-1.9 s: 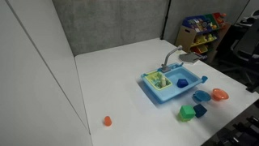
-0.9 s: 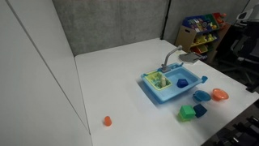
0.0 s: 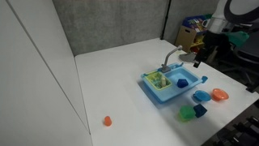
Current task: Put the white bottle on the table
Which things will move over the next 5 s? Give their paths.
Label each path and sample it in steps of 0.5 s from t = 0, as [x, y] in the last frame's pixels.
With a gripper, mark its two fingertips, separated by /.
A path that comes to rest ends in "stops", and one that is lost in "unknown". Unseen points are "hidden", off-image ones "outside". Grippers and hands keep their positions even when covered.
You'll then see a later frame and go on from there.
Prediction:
white bottle: [163, 81] [163, 81] [163, 81] [163, 81] [163, 81] [163, 81] [163, 81] [163, 81] [163, 81] [162, 77] [165, 69]
gripper: [203, 63]/[196, 67] [190, 66]/[181, 71] [184, 72]/[175, 77] [178, 75]/[170, 79] [178, 75]/[169, 80] [173, 75]/[164, 80] [168, 76]/[159, 80] [166, 79]/[159, 82] [165, 79]/[162, 80] [164, 76]/[162, 77] [167, 67]/[165, 68]

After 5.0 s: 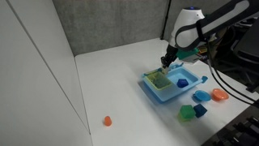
white bottle: [165, 69] [179, 62] [191, 59] [196, 58] [200, 58] [204, 58] [208, 58] [209, 60] [208, 63] [211, 67] [211, 70]
gripper: [167, 67]/[165, 68] [181, 60]/[178, 61] [195, 57]/[192, 57] [205, 55]/[202, 56] [209, 56]/[206, 56] [208, 57]/[204, 57] [211, 56]/[208, 56] [212, 58]/[209, 58] [211, 62]/[208, 62] [213, 66]/[210, 66] [214, 70]/[211, 70]

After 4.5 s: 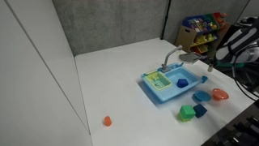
white bottle: [211, 67] [211, 71] [211, 74] stops
gripper: [213, 67]/[210, 66] [214, 71]/[211, 70] [213, 73]/[210, 73] [216, 70]/[207, 70] [217, 65]/[205, 64] [214, 63]/[202, 63] [212, 62]/[199, 63] [210, 63]/[198, 64] [217, 57]/[203, 59] [225, 46]/[211, 49] [232, 36]/[218, 39]

